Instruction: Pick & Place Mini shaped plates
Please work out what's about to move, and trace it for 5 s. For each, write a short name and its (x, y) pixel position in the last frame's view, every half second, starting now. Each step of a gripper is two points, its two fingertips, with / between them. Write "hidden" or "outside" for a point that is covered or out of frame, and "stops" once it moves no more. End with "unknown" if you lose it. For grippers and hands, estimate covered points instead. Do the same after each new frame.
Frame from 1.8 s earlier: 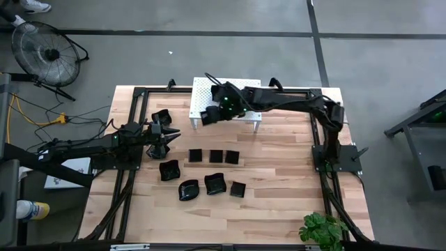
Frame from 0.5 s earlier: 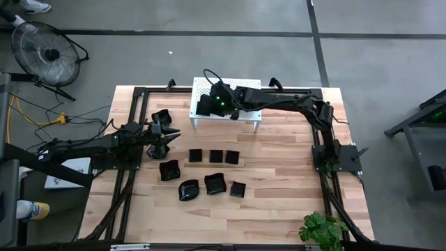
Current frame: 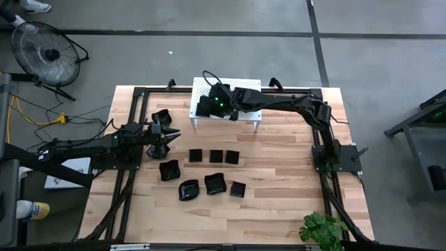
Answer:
robot's right gripper: (207, 112)/(208, 112) (207, 111)/(208, 111) (208, 110)/(208, 110) (207, 110)/(208, 110) (207, 110)/(208, 110) (207, 109)/(208, 109) (205, 109)/(210, 111) (207, 123)/(213, 122) (233, 154)/(238, 151) (246, 175)/(252, 172) (246, 188)/(251, 187)

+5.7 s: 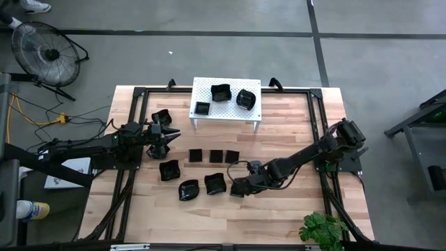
small black square plate: (238, 189) (238, 189) (237, 189) (237, 190) (237, 191) (235, 187) (224, 164) (210, 132) (200, 113) (199, 107) (200, 107)
robot's right gripper: (245, 190)/(250, 189) (242, 192)/(248, 191) (241, 191)/(246, 191) (241, 191)/(245, 190) (243, 190)/(244, 190) (243, 188)/(243, 188) (230, 162)/(230, 162) (218, 129)/(218, 129) (206, 111)/(206, 111) (204, 106)/(204, 106) (207, 105)/(207, 105)

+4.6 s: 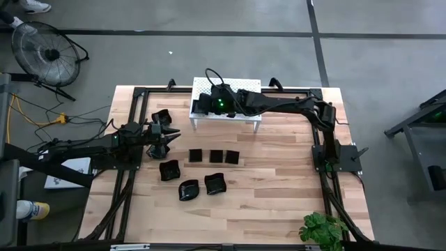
robot's right gripper: (205, 106)/(205, 106) (207, 105)/(207, 105) (207, 105)/(207, 105) (207, 106)/(207, 106) (206, 106)/(208, 106) (205, 106)/(208, 107) (202, 112)/(205, 112) (199, 131)/(202, 130) (203, 161)/(205, 158) (214, 181)/(216, 179) (234, 184)/(237, 182)

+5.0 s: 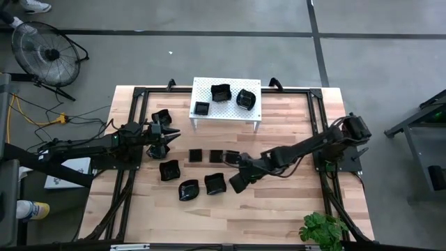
robot's right gripper: (234, 184)/(237, 182) (244, 184)/(248, 183) (245, 176)/(248, 175) (238, 163)/(241, 163) (236, 157)/(239, 157) (236, 157)/(240, 157) (236, 158)/(240, 158) stops

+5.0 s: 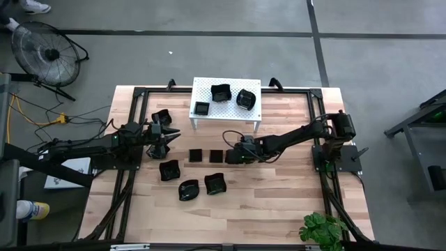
small black square plate: (232, 157) (231, 160) (230, 161) (229, 159) (224, 149) (216, 134) (207, 120) (200, 110) stops
robot's right gripper: (236, 160)/(237, 160) (235, 161)/(235, 161) (233, 162)/(233, 162) (236, 159)/(236, 159) (229, 149)/(229, 149) (227, 132)/(227, 132) (217, 118)/(217, 118) (207, 110)/(207, 110) stops

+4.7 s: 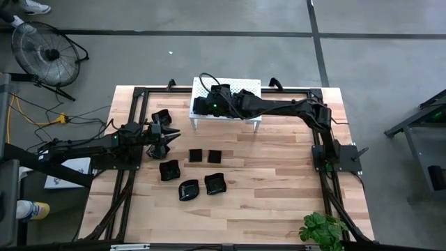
robot's right gripper: (205, 107)/(205, 107) (205, 108)/(206, 108) (204, 108)/(207, 108) (204, 110)/(207, 110) (214, 138)/(217, 137) (229, 163)/(232, 161) (232, 182)/(235, 180) (226, 185)/(229, 183) (223, 183)/(226, 181) stops

